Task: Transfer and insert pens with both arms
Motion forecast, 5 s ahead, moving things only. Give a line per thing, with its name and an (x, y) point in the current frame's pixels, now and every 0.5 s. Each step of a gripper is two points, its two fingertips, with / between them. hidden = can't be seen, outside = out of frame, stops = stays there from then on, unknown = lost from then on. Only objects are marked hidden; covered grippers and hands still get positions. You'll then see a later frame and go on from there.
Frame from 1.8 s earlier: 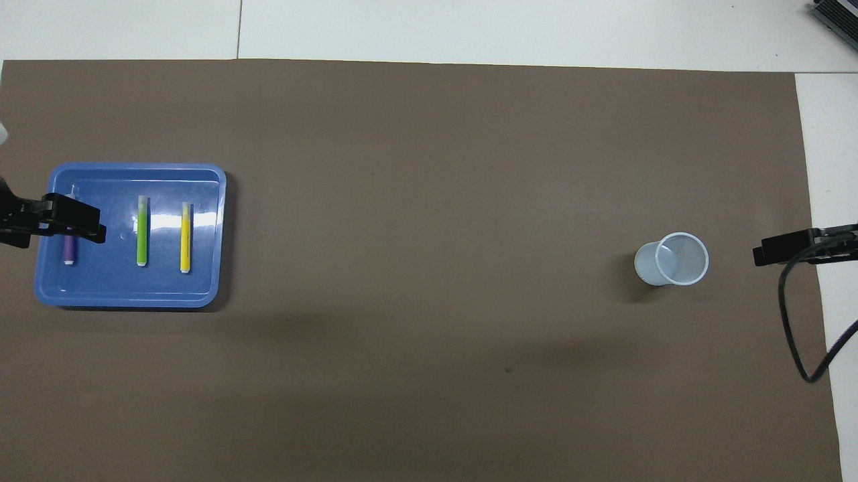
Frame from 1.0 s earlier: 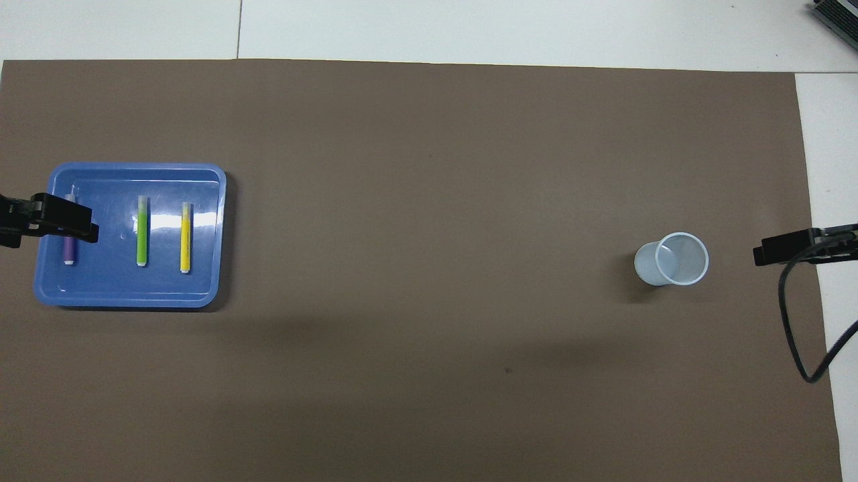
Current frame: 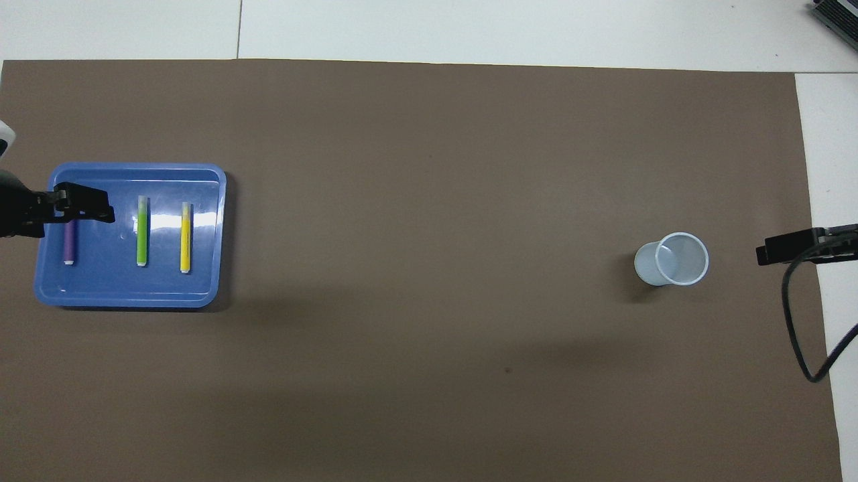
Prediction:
yellow pen: (185, 238) (185, 238) (185, 238) (185, 238) (185, 238) (185, 238) (185, 238) (188, 238) (185, 237) (198, 238) (239, 247)
robot's left gripper: (105, 213)/(38, 228) (143, 191)/(87, 205) (142, 188)/(88, 201) (183, 197)/(134, 207) (202, 212)/(155, 220) (209, 230)/(162, 239) (205, 240)/(173, 245) (194, 241)/(186, 243) (193, 244)/(185, 246) (198, 235)/(189, 238) (252, 240)/(244, 247)
robot's right gripper: (833, 253)/(763, 256) (833, 253)/(763, 256) (833, 253)/(763, 256) (832, 253)/(762, 256) (827, 252)/(757, 256) (824, 252)/(754, 257) (781, 255)/(714, 263) (749, 264)/(686, 273) (701, 266)/(644, 275) (647, 266)/(595, 266) (598, 250)/(556, 236)

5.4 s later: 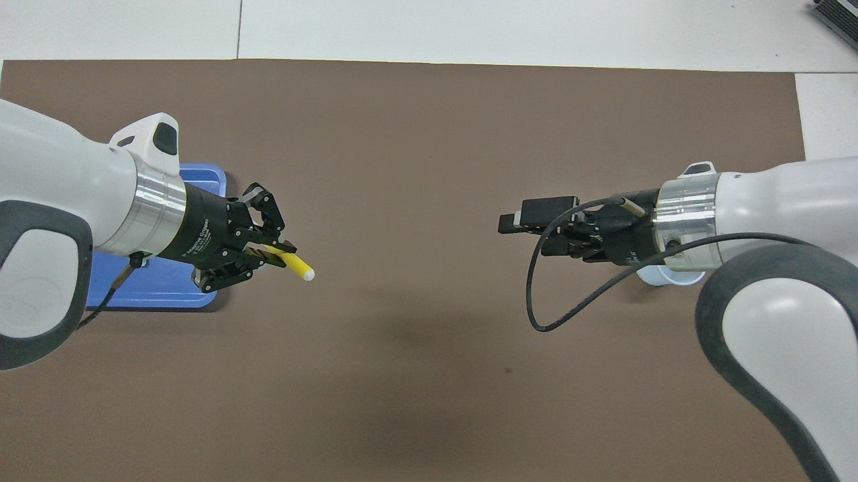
yellow pen: (279, 256) (328, 241) (376, 247) (400, 257) (407, 262) (415, 268) (412, 266) (412, 266) (439, 267) (507, 265) (583, 261)
robot's left gripper: (289, 247)/(282, 257) (335, 233)/(333, 246) (377, 236)/(377, 248) (396, 249)/(396, 262) (406, 256)/(405, 269) (413, 258)/(412, 270) (409, 255)/(409, 268) (411, 247)/(410, 283) (365, 217)/(359, 285) (298, 209)/(273, 272) (244, 201)/(210, 257)
robot's right gripper: (542, 247)/(504, 225) (504, 249)/(470, 221) (465, 271)/(427, 251) (457, 272)/(423, 255) (449, 270)/(418, 255) (440, 268)/(417, 257) (433, 264)/(424, 259) (430, 265)/(422, 261) (452, 267)/(443, 264) (519, 262)/(509, 261) (596, 259)/(585, 260)

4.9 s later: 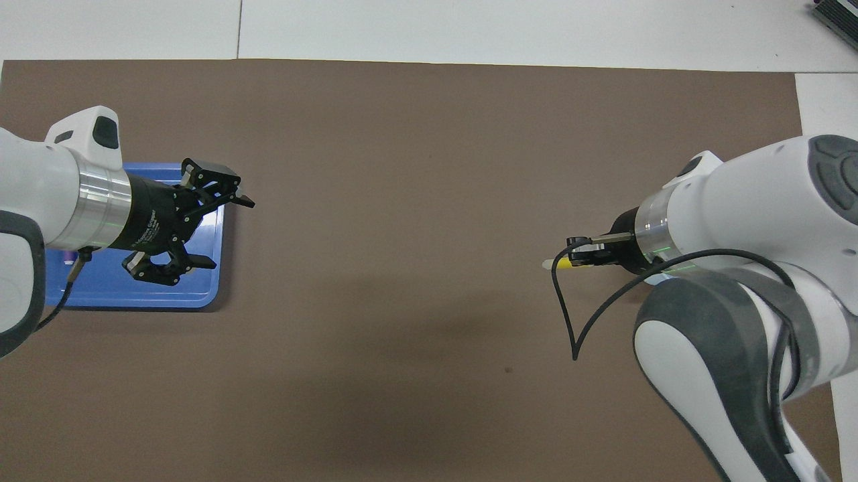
yellow pen: (576, 261) (632, 260) (680, 260) (699, 266) (691, 264) (683, 263) (676, 262) stops
robot's left gripper: (246, 202)/(212, 258) (244, 203)/(207, 258) (218, 199)/(175, 247) (158, 212)/(100, 240) (152, 205)/(96, 216) (163, 209)/(112, 207) (144, 211)/(95, 211) (157, 214)/(109, 214) (156, 220)/(126, 219) (148, 220)/(140, 219) (143, 219)/(134, 220)
robot's right gripper: (586, 259)/(575, 259) (653, 260)/(642, 261) (708, 253)/(696, 256) (720, 260)/(708, 263) (715, 258)/(704, 261) (709, 258)/(698, 260) (696, 253)/(685, 255) (700, 252)/(682, 256) (722, 249)/(668, 260) (734, 247)/(678, 259) (748, 246)/(688, 257)

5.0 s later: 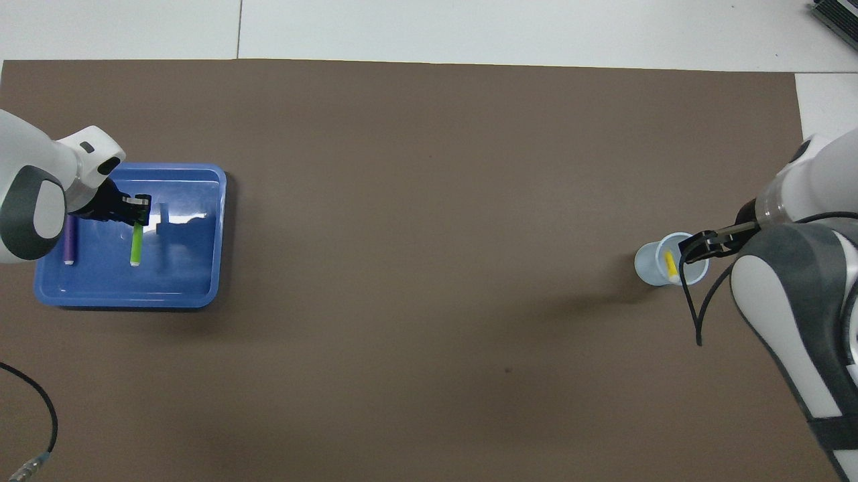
green pen: (138, 230) (158, 225) (224, 228) (295, 229) (356, 230) (401, 235) (434, 243) (444, 245) stops
robot's left gripper: (143, 219)/(134, 219) (161, 210)/(152, 214) (217, 212)/(209, 219) (289, 219)/(284, 229) (343, 223)/(341, 233) (385, 226)/(385, 238) (418, 240)/(418, 251) stops
robot's right gripper: (748, 246)/(688, 257) (729, 249)/(672, 256) (661, 252)/(612, 250) (591, 249)/(546, 242) (539, 252)/(499, 240) (505, 255)/(469, 242) (491, 255)/(456, 243) (478, 255)/(452, 247) (463, 254)/(454, 251) stops

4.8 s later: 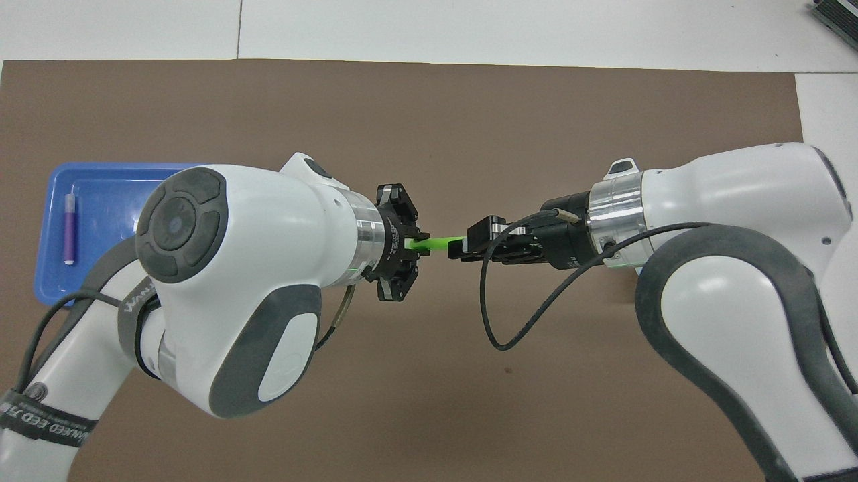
green pen: (445, 244) (445, 244) (444, 242) (492, 249) (563, 259) (632, 256) (687, 252) (713, 245) (707, 245) (695, 248) (683, 249)
robot's left gripper: (422, 236)/(422, 248) (422, 236)/(422, 249) (418, 214)/(419, 268) (343, 198)/(333, 263) (228, 194)/(201, 255) (146, 179)/(127, 244) (119, 172)/(99, 235) (99, 192)/(55, 238) (109, 205)/(51, 219) (106, 222)/(51, 221) (95, 233)/(42, 227)
robot's right gripper: (463, 254)/(454, 251) (463, 254)/(454, 251) (466, 252)/(457, 249) (507, 256)/(497, 255) (581, 265)/(569, 266) (656, 262)/(643, 264) (718, 256)/(704, 259) (740, 248)/(727, 251) (730, 251)/(718, 254) (714, 253)/(702, 256) (702, 250)/(691, 253)

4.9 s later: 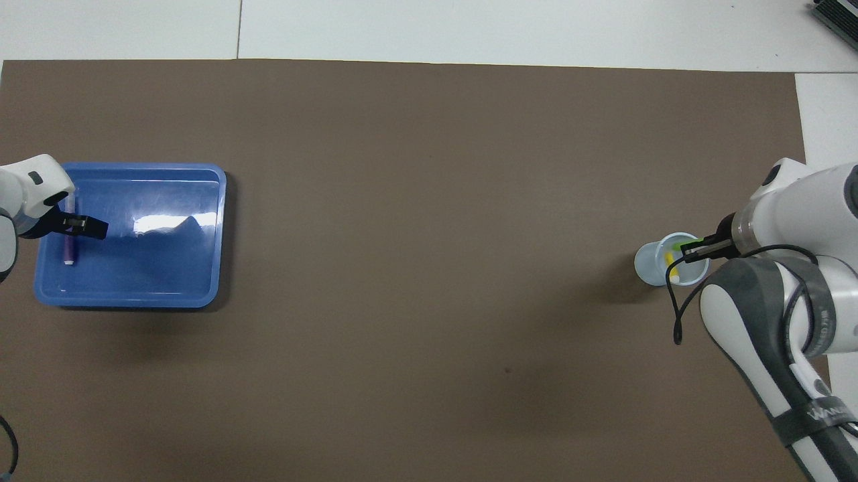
purple pen: (70, 230) (70, 230) (70, 230) (70, 230) (70, 230) (70, 230) (73, 230) (87, 228) (86, 227) (96, 212) (164, 216)
robot's left gripper: (97, 232)/(44, 226) (97, 237)/(45, 230) (95, 243)/(43, 239) (96, 242)/(44, 239) (102, 243)/(50, 240) (103, 247)/(52, 244) (100, 247)/(59, 245) (85, 246)/(74, 246) (86, 246)/(76, 246) (100, 229)/(90, 232) (177, 216)/(170, 224)
robot's right gripper: (704, 250)/(693, 253) (698, 252)/(687, 254) (717, 252)/(674, 260) (737, 257)/(680, 268) (743, 260)/(683, 272) (713, 262)/(656, 269) (661, 260)/(613, 261) (620, 246)/(580, 239) (576, 236)/(540, 219) (564, 238)/(527, 219) (538, 248)/(499, 233)

